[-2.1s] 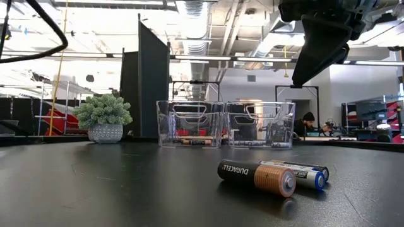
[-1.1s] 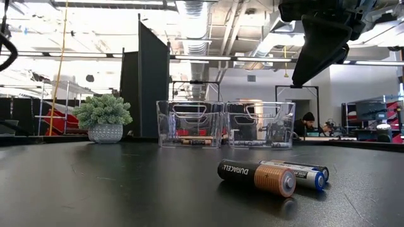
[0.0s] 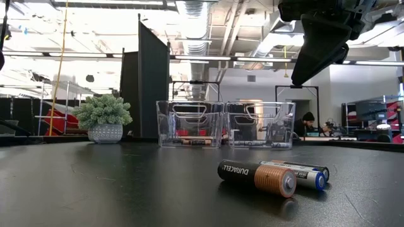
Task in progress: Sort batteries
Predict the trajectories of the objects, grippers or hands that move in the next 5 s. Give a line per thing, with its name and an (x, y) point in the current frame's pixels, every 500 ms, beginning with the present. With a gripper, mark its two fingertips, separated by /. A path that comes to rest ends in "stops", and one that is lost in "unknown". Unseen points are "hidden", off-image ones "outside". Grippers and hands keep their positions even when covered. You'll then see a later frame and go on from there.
copper and black battery: hidden hidden hidden hidden (124, 105) (167, 85) (196, 79) (196, 111) (195, 139) stops
left gripper: outside outside outside outside (122, 109)/(128, 105) (164, 89)/(170, 85) (194, 80)/(199, 78) (194, 110)/(200, 108) (192, 134)/(198, 132) (189, 110)/(196, 108) (189, 33)/(194, 26)
right gripper: (294, 82)/(297, 86) (294, 82)/(297, 86) (294, 82)/(297, 86) (294, 82)/(298, 86) (295, 81)/(299, 85) (293, 81)/(297, 85) (281, 81)/(287, 87) (273, 83)/(279, 89) (271, 83)/(277, 89) stops

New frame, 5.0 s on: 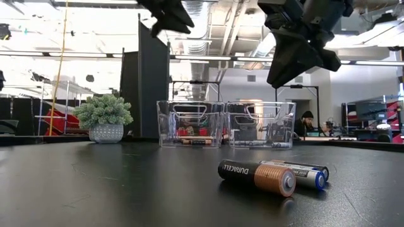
left gripper: (189, 33)/(194, 26) (143, 53)/(163, 45) (97, 72)/(133, 63) (94, 67)/(125, 54) (92, 63)/(116, 49) (88, 66)/(107, 58) (88, 66)/(107, 58) (88, 66)/(107, 58) (88, 65)/(107, 58) (87, 67)/(105, 62) (86, 68)/(104, 64)
right gripper: (268, 83)/(275, 88) (277, 80)/(284, 87) (285, 78)/(292, 85) (278, 109)/(291, 121) (287, 154)/(309, 165) (328, 123)/(347, 139) (339, 126)/(356, 141) (323, 126)/(339, 141) (303, 130)/(318, 139) (286, 128)/(302, 139) (271, 125)/(289, 138)

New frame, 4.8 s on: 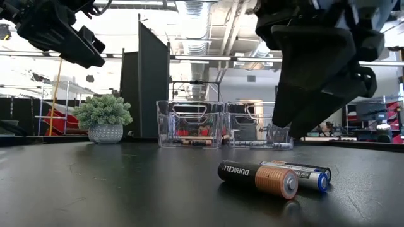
left gripper: (86, 68)/(104, 64) (86, 68)/(104, 64) (86, 68)/(104, 64) (86, 68)/(104, 64) (86, 68)/(103, 65) (86, 69)/(102, 67) (87, 71)/(100, 70) (90, 73)/(99, 71) (92, 74)/(98, 73) stops
right gripper: (277, 125)/(294, 138) (262, 125)/(281, 137) (254, 119)/(276, 134) (234, 86)/(258, 107) (260, 44)/(282, 72) (312, 53)/(331, 77) (301, 120)/(321, 129) (293, 135)/(311, 139) (285, 149)/(300, 149) (290, 161)/(302, 159) (295, 170)/(306, 167)

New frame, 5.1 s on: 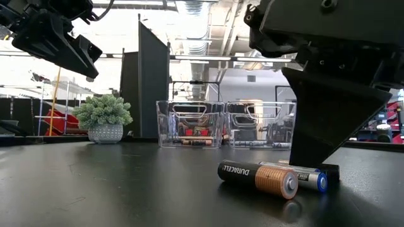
slim copper and black battery: (308, 170) (303, 160) (299, 150) (294, 139) (210, 75) (182, 60) (191, 99) (194, 126) (194, 137) stops
right gripper: (297, 172)/(307, 168) (294, 162)/(303, 159) (291, 153)/(300, 149) (288, 143)/(296, 139) (206, 79)/(212, 76) (179, 63)/(184, 61) (188, 101)/(193, 99) (191, 125)/(198, 125) (190, 131)/(199, 132) (190, 123)/(199, 124) (204, 80)/(213, 84)

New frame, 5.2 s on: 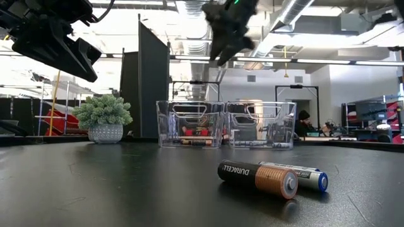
silver and blue AAA battery: (292, 173) (292, 173) (292, 173) (292, 173) (301, 174) (315, 174) (321, 172) (305, 162) (271, 121) (263, 62) (257, 54)
right gripper: (211, 60)/(220, 65) (269, 11)/(279, 28) (317, 61)/(329, 84) (282, 138)/(299, 149) (274, 164)/(293, 166) (282, 173)/(299, 170) (287, 171)/(299, 168) (277, 162)/(287, 159) (253, 124)/(259, 121) (252, 64)/(256, 61) (249, 56)/(253, 54)

